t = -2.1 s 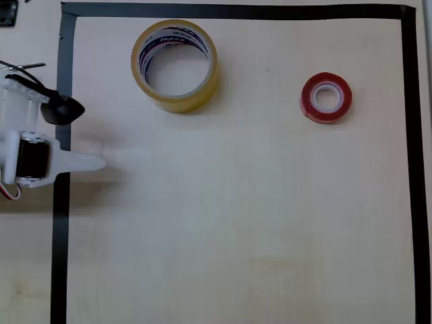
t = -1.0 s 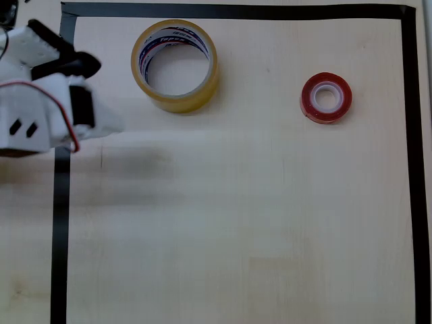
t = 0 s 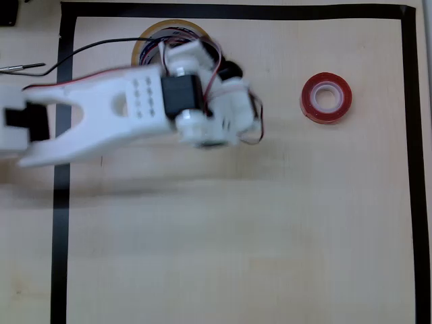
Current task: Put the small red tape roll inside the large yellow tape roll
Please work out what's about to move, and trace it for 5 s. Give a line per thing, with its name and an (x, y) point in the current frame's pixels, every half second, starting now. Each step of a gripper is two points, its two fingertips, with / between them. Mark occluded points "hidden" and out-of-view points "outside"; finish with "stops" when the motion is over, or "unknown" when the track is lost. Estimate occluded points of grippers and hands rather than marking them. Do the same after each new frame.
small red tape roll: (326, 99) (326, 99) (326, 99) (326, 99) (326, 99) (321, 101) (311, 104) (290, 133) (291, 143) stops
gripper: (241, 132)/(243, 132) (314, 82)/(314, 82) (346, 86)/(346, 86) (332, 70)/(332, 70) (325, 74)/(325, 74) (324, 94)/(324, 94) (301, 104)/(301, 104) (288, 155)/(288, 155) (295, 142)/(295, 142) (317, 112)/(317, 112) (308, 133)/(308, 133)

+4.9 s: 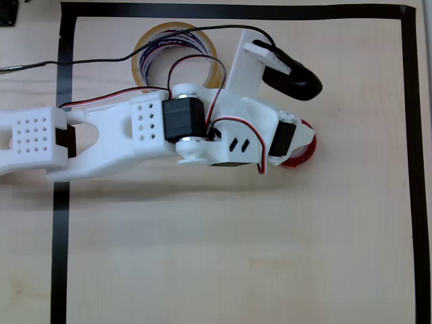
small red tape roll: (291, 143) (290, 142) (265, 159) (248, 180) (245, 185) (245, 185) (245, 185) (245, 185) (236, 184) (222, 187) (222, 187)
gripper: (310, 132)/(310, 132) (285, 141)/(285, 141) (263, 170)/(263, 170) (243, 187)/(245, 189) (246, 171)/(258, 178) (227, 184)/(247, 192) (224, 188)/(247, 195) (225, 183)/(250, 190) (218, 176)/(243, 182) (211, 165)/(237, 170) (193, 169)/(218, 175)

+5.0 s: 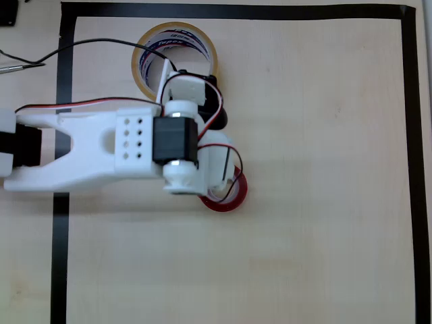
small red tape roll: (222, 187) (222, 187) (224, 185) (213, 165) (186, 115) (156, 52) (163, 56) (169, 65) (173, 71) (177, 77) (177, 77)
gripper: (193, 169)/(218, 175) (193, 180)/(217, 187) (203, 182)/(212, 185) (203, 171)/(213, 173) (166, 125)/(177, 125) (125, 58)/(135, 55) (144, 64)/(154, 63) (141, 72)/(157, 71) (145, 47)/(147, 47) (112, 116)/(112, 116) (114, 177)/(114, 177)

